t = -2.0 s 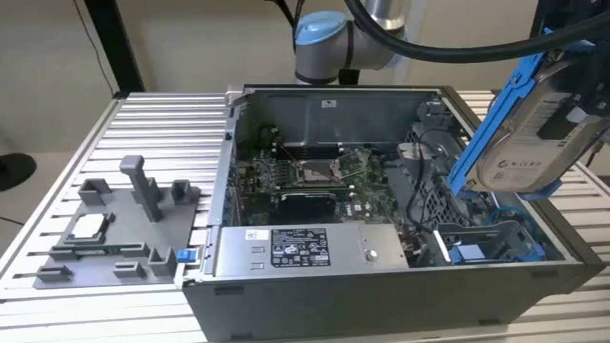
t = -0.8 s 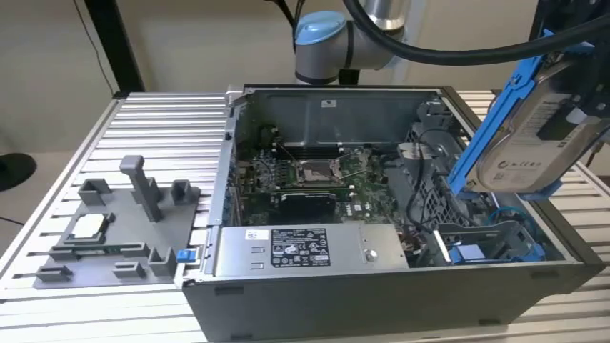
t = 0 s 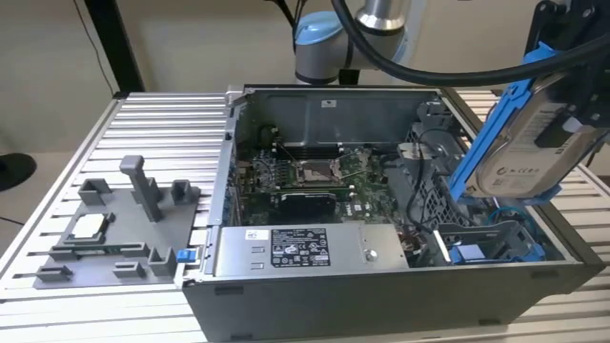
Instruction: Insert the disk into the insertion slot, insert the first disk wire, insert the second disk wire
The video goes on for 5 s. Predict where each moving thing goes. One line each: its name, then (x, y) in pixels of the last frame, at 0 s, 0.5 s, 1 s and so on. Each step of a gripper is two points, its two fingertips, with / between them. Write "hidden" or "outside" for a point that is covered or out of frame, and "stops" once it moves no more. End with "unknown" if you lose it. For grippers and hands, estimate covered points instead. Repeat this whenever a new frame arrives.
hard disk in blue caddy: (540, 130) (540, 135) (539, 141) (538, 144) (537, 148) (535, 153) (532, 159) (530, 166) (527, 172) (523, 179) (519, 185)
gripper: (537, 137)/(537, 137) (536, 141)/(536, 141) (536, 147)/(536, 147) (535, 152)/(535, 152) (535, 153)/(535, 153) (532, 157)/(532, 157) (530, 164)/(530, 164) (528, 171)/(528, 171) (525, 177)/(525, 177) (521, 184)/(521, 184) (518, 190)/(518, 190)

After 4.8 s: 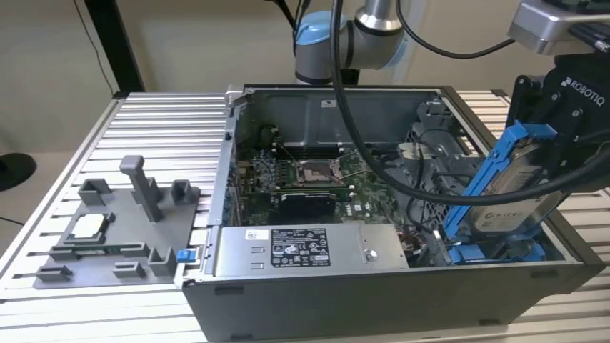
hard disk in blue caddy: (520, 183) (516, 188) (513, 193) (509, 198) (506, 204) (504, 209) (501, 213) stops
gripper: (519, 187)/(519, 187) (516, 193)/(516, 193) (513, 197)/(513, 197) (510, 201)/(510, 201) (507, 207)/(507, 207) (503, 212)/(503, 212) (501, 215)/(501, 215) (490, 175)/(535, 234) (491, 173)/(536, 232) (490, 171)/(534, 229) (504, 203)/(504, 203)

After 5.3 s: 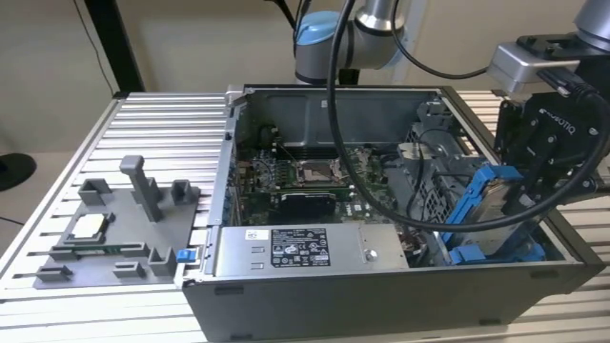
hard disk in blue caddy: (496, 213) (494, 212) (493, 211) (490, 215) (486, 227) (483, 239) (480, 246) stops
gripper: (505, 202)/(505, 202) (506, 200)/(506, 200) (505, 198)/(505, 198) (500, 199)/(500, 199) (496, 205)/(496, 205) (482, 173)/(522, 230) (489, 160)/(533, 218) (487, 154)/(530, 210) (481, 149)/(522, 202) stops

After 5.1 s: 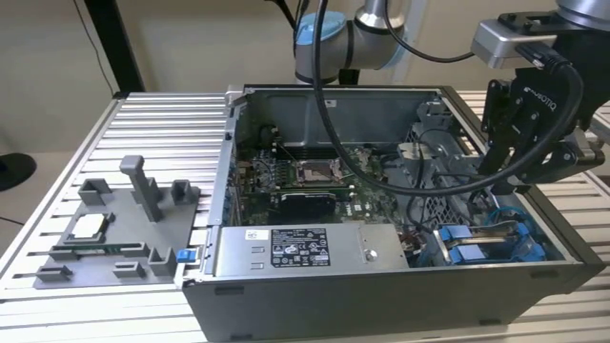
gripper: (479, 150)/(519, 203) (477, 150)/(516, 204) (475, 150)/(512, 204) (474, 149)/(508, 203) (473, 150)/(504, 204) (472, 149)/(500, 203) (470, 149)/(496, 203) (471, 149)/(495, 203) (477, 181)/(477, 181) stops

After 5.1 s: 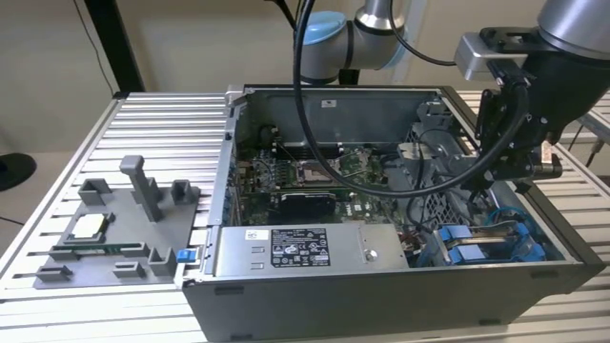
gripper: (477, 181)/(477, 181) (481, 184)/(481, 184) (488, 190)/(488, 190) (494, 199)/(494, 199) (497, 203)/(497, 203) (497, 204)/(497, 204) (501, 210)/(501, 210) (507, 218)/(507, 218) (509, 222)/(509, 222) (511, 224)/(511, 224) (514, 224)/(514, 224)

